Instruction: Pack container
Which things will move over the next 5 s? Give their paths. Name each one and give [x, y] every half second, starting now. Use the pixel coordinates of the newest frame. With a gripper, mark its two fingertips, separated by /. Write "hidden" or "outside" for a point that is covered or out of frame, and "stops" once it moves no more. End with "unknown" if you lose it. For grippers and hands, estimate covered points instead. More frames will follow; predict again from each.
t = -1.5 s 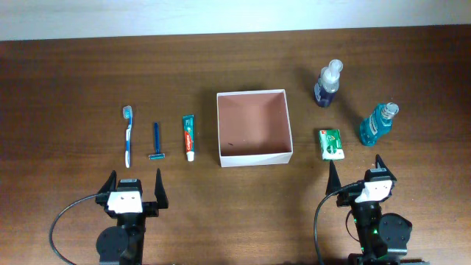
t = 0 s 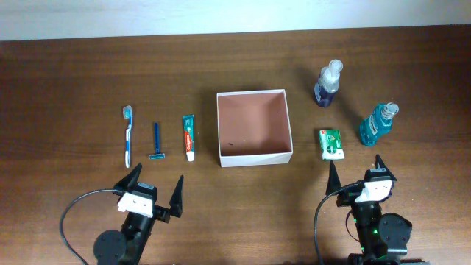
robot's left gripper: [141, 165]/[179, 175] [144, 146]/[182, 162] [159, 125]/[194, 130] [163, 132]/[196, 130] [164, 133]/[197, 130] [173, 145]/[205, 143] [170, 142]/[202, 139] [172, 140]/[204, 136] [173, 144]/[204, 140] [178, 143]/[199, 141] [186, 143]/[191, 142]

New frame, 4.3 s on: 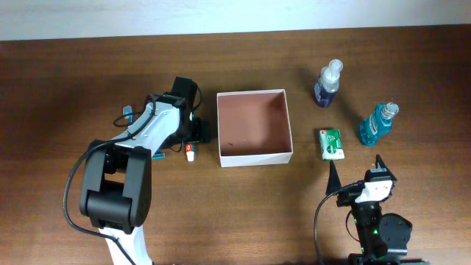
toothpaste tube: [189, 137] [189, 137] [188, 137] [185, 117] [227, 95] [240, 107] [237, 119] [231, 118] [231, 116] [232, 117] [231, 123]
robot's left gripper: [173, 144]/[204, 140] [183, 143]/[194, 142] [186, 142]/[190, 142] [185, 120]/[189, 119] [229, 103]/[234, 103] [237, 111]/[242, 110] [233, 124]/[237, 124] [229, 124]/[233, 124] [229, 121]/[233, 121] [229, 124]/[233, 124] [229, 127]/[233, 127]

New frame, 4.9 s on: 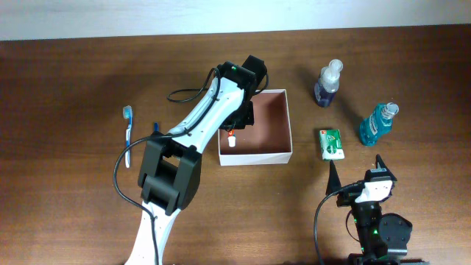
toothpaste tube: [231, 122] [232, 127] [233, 132] stops
robot's left gripper: [229, 127]/[233, 127] [228, 132]/[235, 132] [227, 133]/[237, 134] [227, 109]/[243, 110] [176, 79]/[215, 79] [128, 119]/[165, 113] [144, 142]/[176, 137] [146, 143]/[178, 138] [147, 141]/[179, 136] [145, 142]/[177, 136] [143, 144]/[174, 138]

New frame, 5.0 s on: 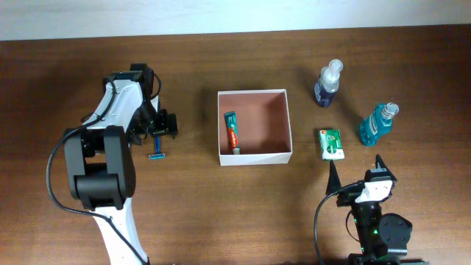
blue razor: [157, 141] [157, 141] [157, 141] [157, 141] [157, 141] [158, 144] [169, 121] [209, 111] [234, 108] [235, 112] [235, 117]
robot's left gripper: [143, 144]/[174, 138] [143, 144]/[173, 138] [143, 142]/[173, 137] [143, 144]/[173, 139] [153, 142]/[162, 140] [157, 144]/[159, 144] [159, 122]/[161, 122] [220, 106]/[222, 106] [236, 100]/[238, 100] [235, 107]/[237, 107] [234, 113]/[236, 113]

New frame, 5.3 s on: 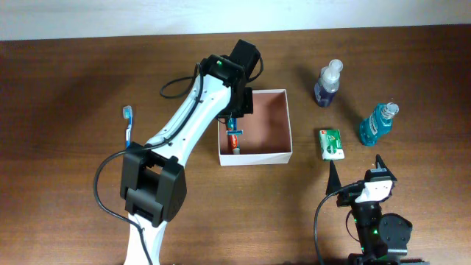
blue razor: [235, 117] [234, 122] [234, 125] [233, 125] [230, 128] [227, 132] stops
robot's left gripper: [234, 113]/[235, 113] [232, 121]/[234, 121] [231, 121]/[233, 120] [230, 120]/[233, 120] [230, 127]/[232, 127] [229, 127]/[233, 127] [228, 119]/[237, 119] [205, 96]/[238, 99] [152, 87]/[190, 87] [107, 119]/[143, 111] [96, 123]/[131, 115]

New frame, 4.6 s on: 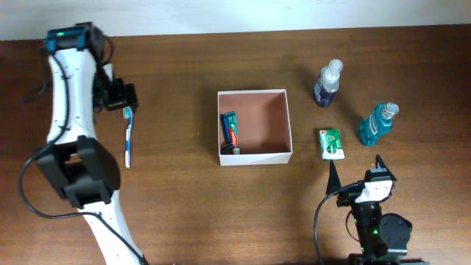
blue and white toothbrush: [128, 136] [128, 136] [128, 136] [128, 136] [128, 136] [128, 136] [128, 136] [128, 136] [128, 136] [129, 134] [150, 107]
robot's left gripper: [99, 122]/[136, 113] [97, 123]/[132, 115] [105, 138]/[139, 132] [107, 141]/[140, 135] [110, 145]/[142, 140] [110, 142]/[142, 136] [111, 143]/[143, 137] [113, 143]/[143, 138] [125, 143]/[136, 141] [130, 142]/[130, 142] [134, 111]/[135, 111]

